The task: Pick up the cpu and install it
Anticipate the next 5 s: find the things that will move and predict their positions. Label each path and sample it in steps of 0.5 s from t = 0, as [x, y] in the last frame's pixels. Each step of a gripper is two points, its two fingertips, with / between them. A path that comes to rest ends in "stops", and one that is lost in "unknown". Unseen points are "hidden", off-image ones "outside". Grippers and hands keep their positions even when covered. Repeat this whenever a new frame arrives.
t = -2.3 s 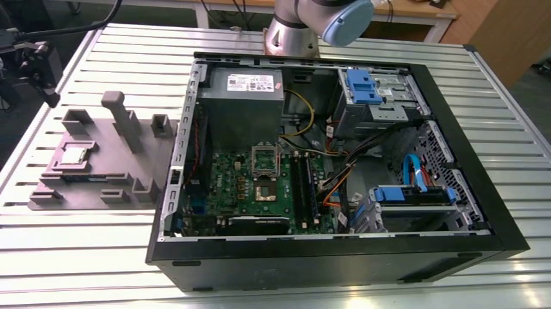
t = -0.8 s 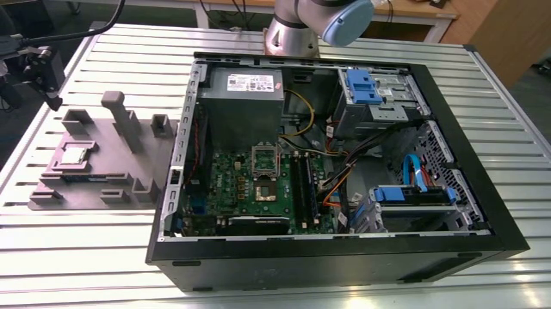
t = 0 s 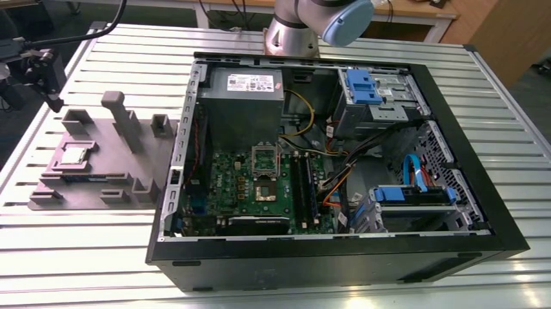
gripper: [63, 115]/[30, 115] [64, 115]/[30, 115] [64, 116]/[31, 116] [65, 117]/[31, 116] [65, 118]/[32, 118] [67, 119]/[34, 119] [68, 122]/[35, 122] [70, 125]/[37, 124] [73, 127]/[40, 127] [78, 130]/[39, 130] [80, 134]/[41, 135]

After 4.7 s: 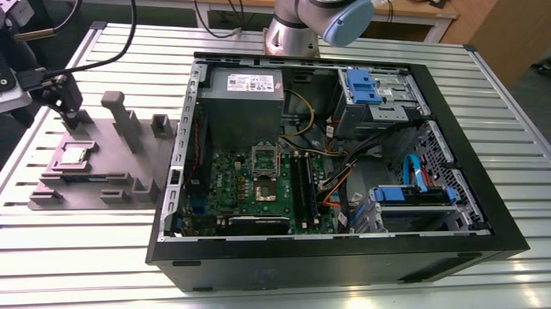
gripper: [79, 132]/[40, 132] [81, 136]/[42, 136] [82, 136]/[43, 137] [82, 136]/[43, 137] [82, 137]/[44, 138] [85, 140]/[46, 141] [87, 144]/[49, 144] [89, 147]/[52, 148] [92, 150]/[55, 151] [94, 153]/[57, 154] [94, 155]/[59, 156]

